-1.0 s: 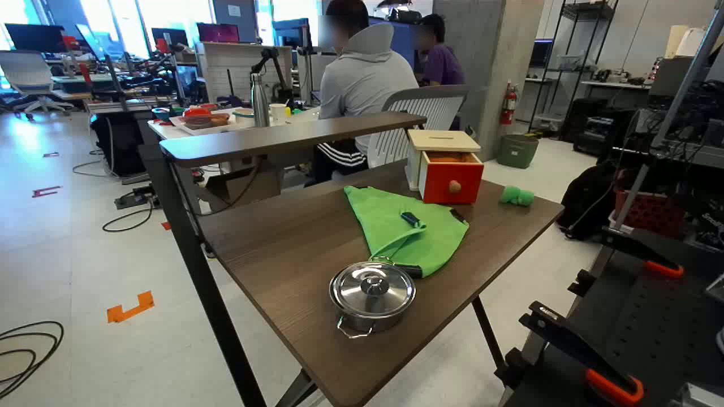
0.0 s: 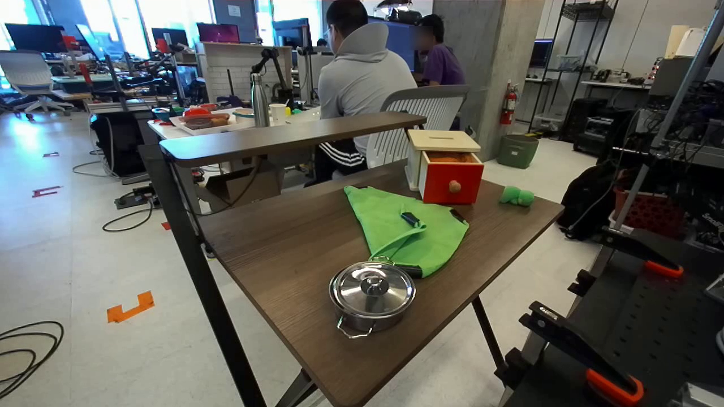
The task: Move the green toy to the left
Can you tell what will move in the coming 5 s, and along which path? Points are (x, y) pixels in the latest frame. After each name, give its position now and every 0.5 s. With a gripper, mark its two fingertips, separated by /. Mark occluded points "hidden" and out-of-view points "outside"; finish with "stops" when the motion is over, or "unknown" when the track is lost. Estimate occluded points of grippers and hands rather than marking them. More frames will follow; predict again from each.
green plush toy: (517, 197) (517, 197) (517, 197) (517, 197) (517, 197) (517, 197) (517, 197) (516, 192) (515, 185) (516, 146) (483, 110)
gripper: outside outside (619, 78)/(585, 76) (584, 145)/(549, 150) (576, 184)/(542, 191) (562, 182)/(530, 189) (549, 189)/(517, 196) (533, 199)/(511, 203) (525, 193)/(517, 194) (528, 153)/(521, 154) (493, 118)/(486, 118)

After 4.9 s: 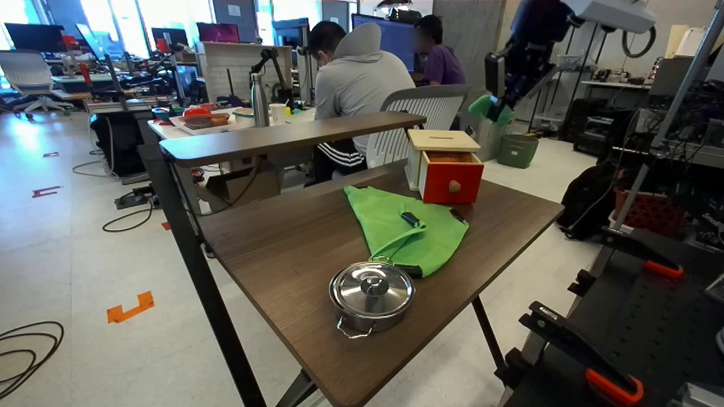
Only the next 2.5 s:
green plush toy: (491, 110) (431, 114) (377, 151) (338, 178) (328, 200) (324, 211)
gripper: (500, 120)/(493, 120) (443, 125)/(434, 125) (385, 165)/(376, 166) (349, 186)/(340, 188) (339, 208)/(331, 210) (337, 217)/(329, 219)

